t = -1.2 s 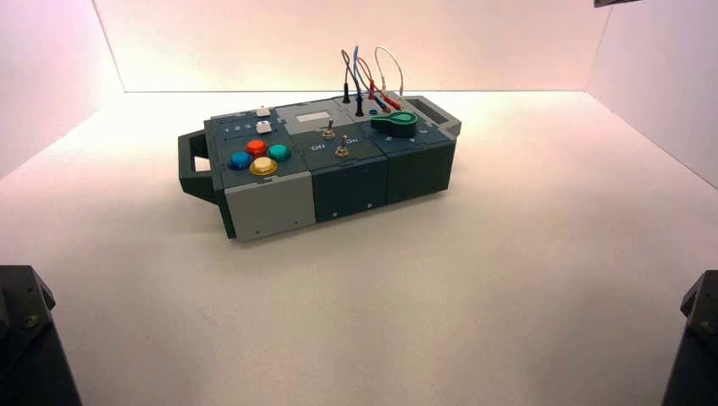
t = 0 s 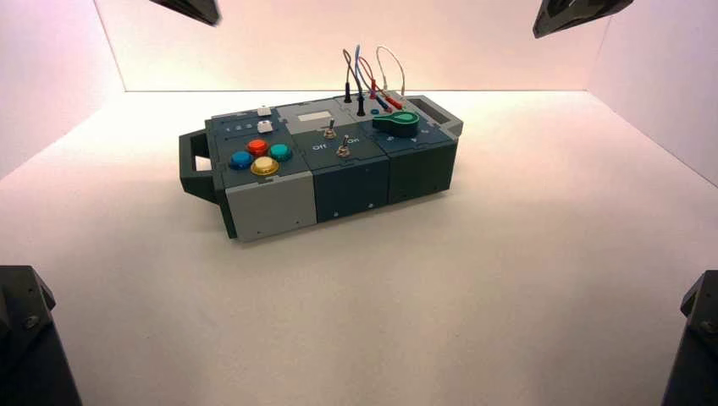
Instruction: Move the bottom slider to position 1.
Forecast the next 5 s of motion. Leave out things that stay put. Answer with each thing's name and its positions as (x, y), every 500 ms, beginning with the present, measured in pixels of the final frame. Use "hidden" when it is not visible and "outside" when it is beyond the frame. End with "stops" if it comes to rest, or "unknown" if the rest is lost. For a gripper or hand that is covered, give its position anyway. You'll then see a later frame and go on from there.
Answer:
robot's left gripper: (203, 5) (245, 45) (265, 72) (267, 87) (270, 92) (263, 99) (255, 98) (252, 97) (239, 97) (270, 73) (267, 92)
robot's right gripper: (560, 18) (556, 24) (552, 25) (551, 27) (551, 26) (528, 25) (495, 16) (487, 16) (481, 34) stops

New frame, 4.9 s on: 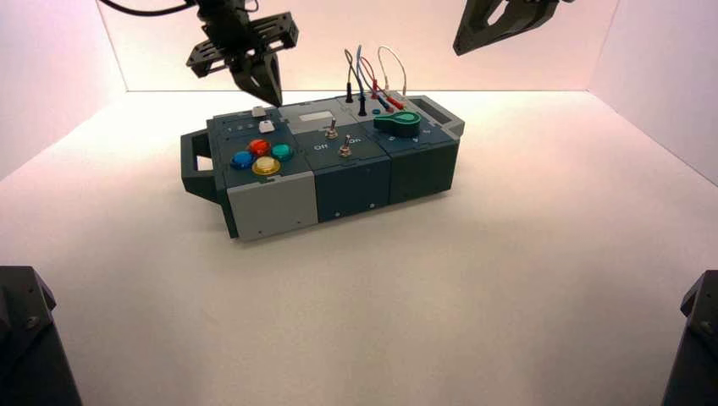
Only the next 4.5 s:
white slider knob: (259, 111) (247, 113) (247, 113) (247, 113) (240, 115) (234, 116) (229, 117) stops
robot's left gripper: (271, 89) (246, 88) (254, 88) (254, 96) (251, 101) (243, 100) (231, 105) (222, 95) (210, 79) (202, 60)

